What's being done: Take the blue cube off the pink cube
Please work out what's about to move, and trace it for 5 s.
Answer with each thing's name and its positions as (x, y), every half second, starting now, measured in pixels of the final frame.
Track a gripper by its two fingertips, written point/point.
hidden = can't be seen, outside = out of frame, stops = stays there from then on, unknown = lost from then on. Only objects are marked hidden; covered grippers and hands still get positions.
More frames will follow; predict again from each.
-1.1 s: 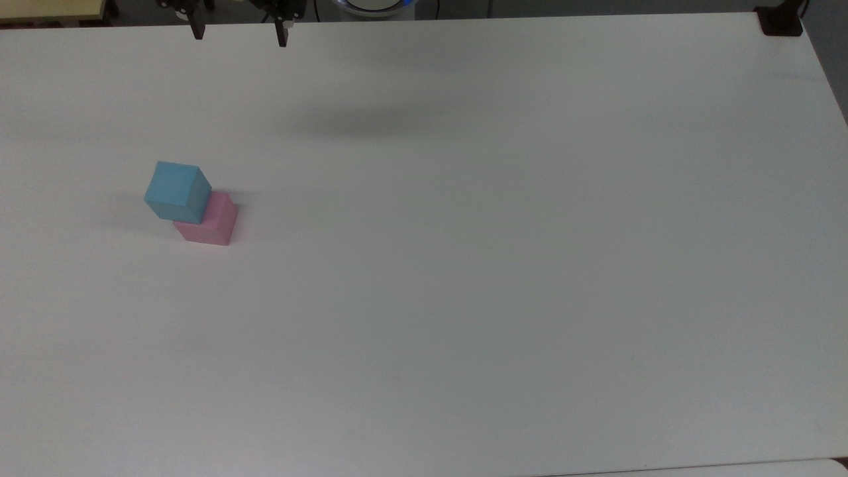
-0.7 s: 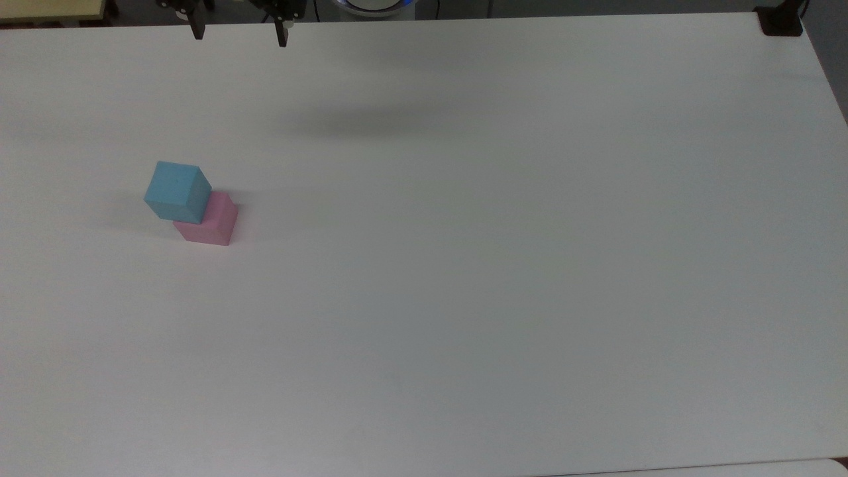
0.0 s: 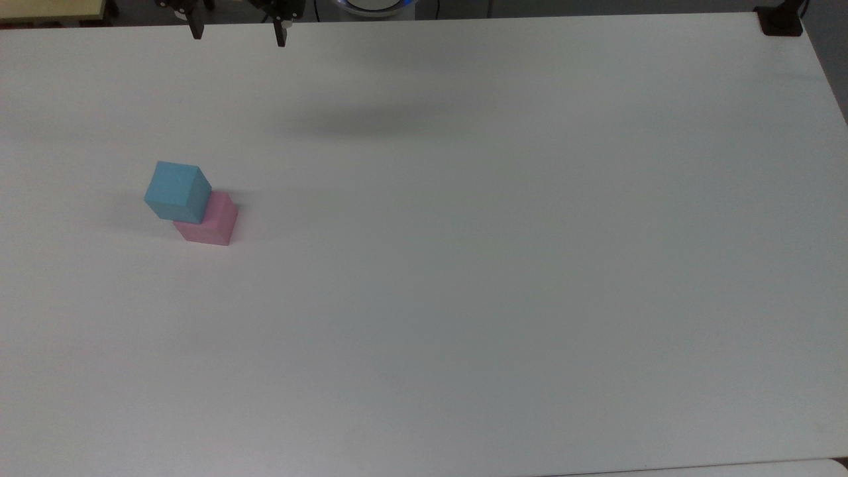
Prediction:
blue cube: (178, 192) (178, 192) (178, 192) (178, 192) (176, 192) (188, 168) (223, 107) (293, 110) (325, 145) (325, 159) (325, 159)
black robot gripper: (197, 38)/(281, 46) (139, 30)/(222, 33) (114, 108)/(187, 116) (135, 153)/(201, 168) (147, 165)/(202, 178) (165, 149)/(208, 156) (195, 90)/(240, 92) (266, 95)/(310, 96) (298, 130)/(344, 132) (283, 133)/(345, 138) (237, 67)/(308, 79)

